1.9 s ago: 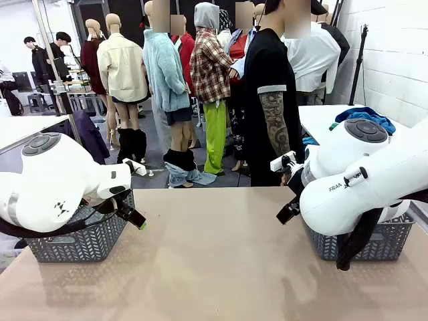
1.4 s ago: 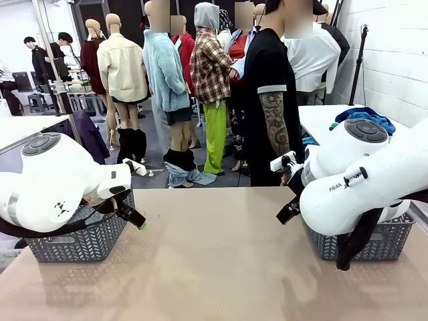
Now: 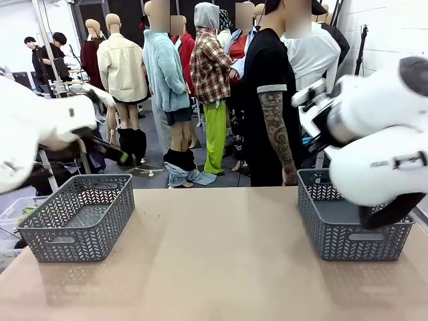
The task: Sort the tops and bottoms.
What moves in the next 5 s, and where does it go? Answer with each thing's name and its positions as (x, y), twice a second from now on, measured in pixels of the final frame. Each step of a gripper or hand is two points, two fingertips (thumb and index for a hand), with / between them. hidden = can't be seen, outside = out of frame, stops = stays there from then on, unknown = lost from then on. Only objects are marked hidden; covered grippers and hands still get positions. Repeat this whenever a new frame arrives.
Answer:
white perforated plastic basket: hidden (362, 137) (362, 137) (303, 145) (243, 153) (226, 162) (219, 171) (215, 181) (212, 193) (209, 205) (209, 189)
bright blue shirt: hidden (364, 122) (364, 122) (302, 129) (239, 136) (222, 147) (216, 160) (209, 180) (202, 206) (194, 231) (191, 241)
green shorts: hidden (349, 128) hidden hidden hidden hidden (215, 154) (213, 167) (210, 189) (208, 211) (208, 217)
hand on the left: (296, 183)/(292, 191) (361, 140)/(364, 146) (368, 136)/(370, 144) (288, 137)/(290, 148) (209, 139)/(210, 152) (187, 144)/(186, 159) (180, 151)/(176, 166) (176, 164)/(170, 177) (174, 181)/(165, 190) (172, 199)/(161, 204) (173, 183)/(162, 189)
hand on the right: outside (324, 122)/(330, 120) outside outside (265, 137)/(272, 145) (261, 145)/(268, 154) (256, 154)/(263, 165) (252, 167)/(261, 178) (251, 182)/(259, 192) (249, 197)/(258, 205) (248, 179)/(257, 189)
robot's left gripper: (125, 159)/(101, 146) (35, 157)/(2, 153) outside outside stops
robot's right gripper: (327, 139)/(301, 157) (415, 114)/(375, 123) outside/(395, 151) outside/(398, 143) stops

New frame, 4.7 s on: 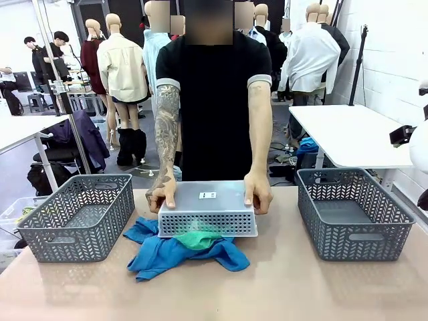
white perforated plastic basket: (208, 209) (210, 175) (211, 140) (208, 146) (204, 151) (230, 149) (287, 141) (352, 133) stops
green shorts: (207, 220) (209, 216) (211, 211) stops
navy shorts: (205, 209) (203, 204) (201, 200) stops
hand on the left: (171, 206)/(159, 209) (174, 167)/(164, 176) (177, 128)/(169, 143) (175, 135)/(167, 146) (173, 142)/(165, 149) (194, 141)/(189, 151) (266, 138)/(266, 149) (362, 136)/(366, 145) (362, 136)/(366, 142) (213, 176)/(207, 183) (189, 180)/(185, 188)
hand on the right: (248, 203)/(257, 211) (248, 163)/(256, 175) (247, 122)/(255, 139) (244, 130)/(249, 144) (241, 138)/(244, 150) (258, 136)/(265, 143) (295, 129)/(305, 132) (338, 124)/(345, 122) (336, 118)/(347, 116) (276, 177)/(284, 180) (265, 182)/(272, 185)

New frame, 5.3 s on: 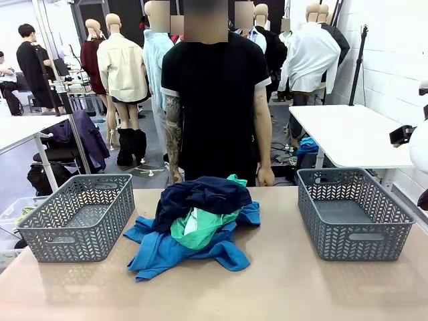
hand on the left: (180, 182)/(176, 189) (183, 181)/(180, 189) (187, 181)/(184, 189) stops
robot's left gripper: outside (10, 174)/outside (109, 168)/(89, 154) (122, 167)/(103, 153) (131, 167)/(116, 153) (164, 178)/(158, 167) (171, 186)/(165, 174) (176, 193)/(170, 183) (179, 198)/(174, 187) (177, 201)/(175, 195) (176, 198)/(176, 197)

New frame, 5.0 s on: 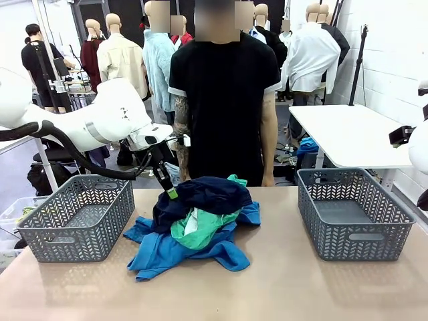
navy shorts: (200, 201) (200, 194) (205, 162) (229, 104) (239, 70) (234, 70) (239, 69) (235, 70) (239, 69) (279, 86) (312, 106)
hand on the left: (190, 181)/(186, 189) (190, 181)/(186, 189) outside outside (192, 185)/(188, 191) (189, 185)/(185, 191) (183, 185)/(178, 192) (177, 185)/(172, 192) (181, 185)/(176, 192) (185, 184)/(181, 192) (189, 184)/(185, 191)
hand on the right: (263, 185)/(268, 190) (263, 185)/(268, 190) (263, 185)/(268, 190) (262, 185)/(268, 190) (266, 185)/(273, 189) (290, 169)/(300, 173) (334, 131)/(346, 138) (330, 130)/(342, 136) (331, 132)/(342, 138) outside outside
robot's left gripper: (176, 198)/(176, 197) (180, 182)/(180, 182) (199, 103)/(199, 103) outside outside outside outside outside outside outside (322, 25)/(322, 25)

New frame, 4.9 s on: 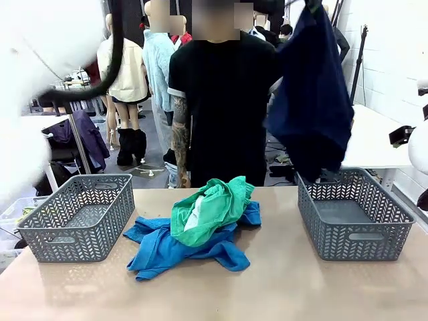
navy shorts: (312, 99) (314, 135) (319, 149) (325, 158) (331, 167) (338, 192) (341, 205) stops
hand on the right: outside (340, 132)/(348, 136) outside outside outside outside outside (335, 132)/(340, 140) (336, 132)/(342, 139) (301, 160)/(308, 166) (272, 183)/(279, 187)
robot's left gripper: (318, 12)/(318, 11) (330, 58)/(330, 58) (339, 89)/(339, 89) (336, 81)/(336, 80) (347, 100)/(346, 100) (355, 170)/(355, 170) (336, 195)/(336, 191) (336, 191)/(335, 178) (335, 190)/(333, 170) (317, 184)/(315, 164) (258, 132)/(252, 110)

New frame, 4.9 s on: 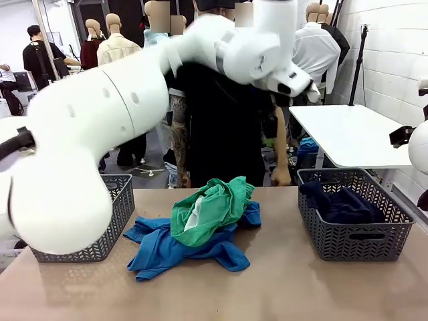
hand on the right: (274, 183)/(280, 187) (268, 184)/(274, 188) (262, 184)/(267, 189) stops
robot's left gripper: (268, 141)/(263, 120) (233, 121)/(217, 102) (213, 127)/(192, 114) (215, 130)/(195, 117) (161, 122)/(136, 117) (91, 147)/(63, 152) (82, 130)/(50, 126) (81, 128)/(49, 126) (82, 128)/(50, 126) (82, 128)/(50, 126) (60, 121)/(26, 118)
robot's right gripper: outside/(398, 144) outside/(398, 144) outside/(398, 144) outside/(398, 144) outside/(398, 144) outside/(398, 144) outside/(398, 144) (420, 118)/(382, 125) (314, 73)/(290, 92) (301, 79)/(280, 98) (278, 109)/(261, 125)

